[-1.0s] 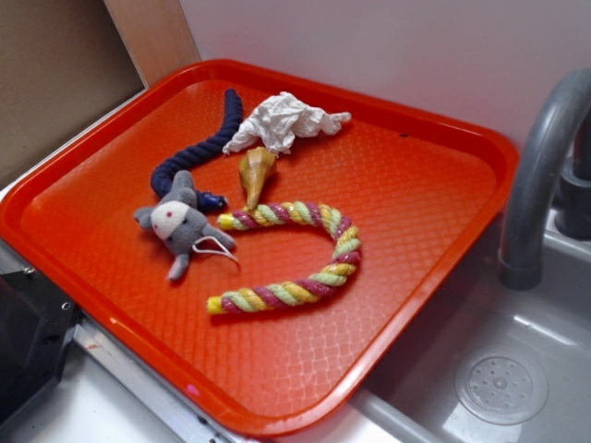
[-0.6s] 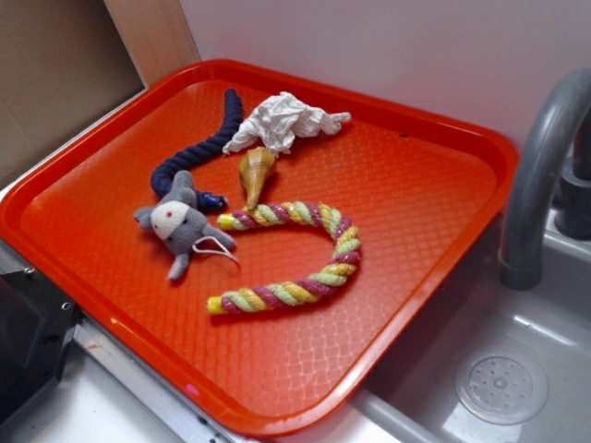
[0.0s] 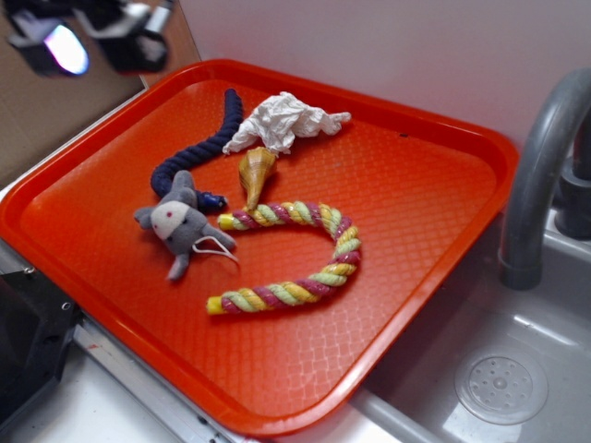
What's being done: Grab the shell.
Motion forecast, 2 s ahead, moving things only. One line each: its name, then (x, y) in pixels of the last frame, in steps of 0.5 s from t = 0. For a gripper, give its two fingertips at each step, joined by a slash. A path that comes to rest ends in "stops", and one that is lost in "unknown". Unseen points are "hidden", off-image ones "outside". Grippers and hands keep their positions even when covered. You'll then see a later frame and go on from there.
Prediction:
brown seashell: (257, 174) (257, 174) (257, 174) (261, 173) (237, 174)
robot's right gripper: (83, 41)/(149, 34) (203, 104)/(269, 102) (237, 134)/(301, 144) (254, 151)/(305, 163) (237, 136)/(281, 148)

